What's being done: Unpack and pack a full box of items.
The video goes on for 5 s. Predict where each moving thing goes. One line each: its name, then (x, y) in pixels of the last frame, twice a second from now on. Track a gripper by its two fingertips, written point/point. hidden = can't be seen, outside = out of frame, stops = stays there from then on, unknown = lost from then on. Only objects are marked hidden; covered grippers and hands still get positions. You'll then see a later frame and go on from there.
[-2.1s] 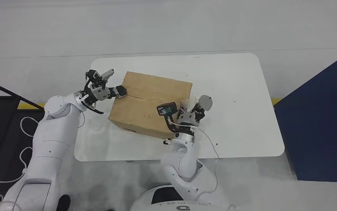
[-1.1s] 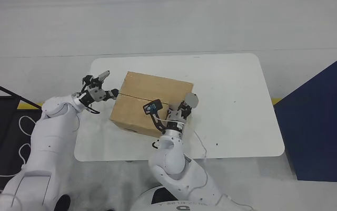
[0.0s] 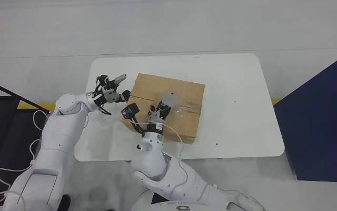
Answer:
robot's left gripper: (133, 97)/(125, 75) (127, 94)/(114, 72) (121, 92)/(107, 69) (124, 93)/(111, 70) (125, 93)/(111, 70) (121, 93)/(103, 71) (117, 92)/(98, 71) (120, 92)/(103, 71) (118, 92)/(100, 71) (115, 90)/(94, 69) (112, 90)/(90, 69)
robot's right gripper: (152, 105)/(171, 93) (131, 101)/(160, 90) (146, 94)/(179, 86) (187, 103)/(216, 97) (175, 106)/(198, 96) (148, 101)/(169, 89) (145, 102)/(168, 89) (148, 111)/(165, 95) (161, 100)/(181, 88) (153, 91)/(168, 77) (146, 94)/(166, 80)

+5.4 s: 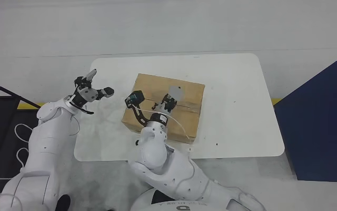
robot's left gripper: (114, 91)/(94, 69) (112, 90)/(91, 69) (111, 91)/(90, 70) (109, 90)/(87, 70) (104, 79)/(74, 61) (129, 86)/(113, 63) (126, 81)/(108, 58) (126, 81)/(108, 58) (126, 81)/(108, 58) (110, 83)/(85, 62) (108, 84)/(83, 63)
robot's right gripper: (156, 103)/(178, 87) (164, 97)/(183, 81) (142, 92)/(160, 77) (128, 88)/(153, 74) (135, 86)/(164, 75) (153, 88)/(185, 76) (192, 104)/(218, 90) (172, 106)/(188, 87) (152, 104)/(163, 84) (140, 100)/(150, 81) (121, 100)/(135, 80)

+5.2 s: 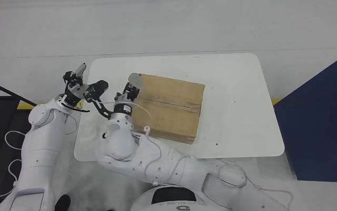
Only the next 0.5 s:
robot's right gripper: (119, 93)/(139, 75) (181, 82)/(215, 77)

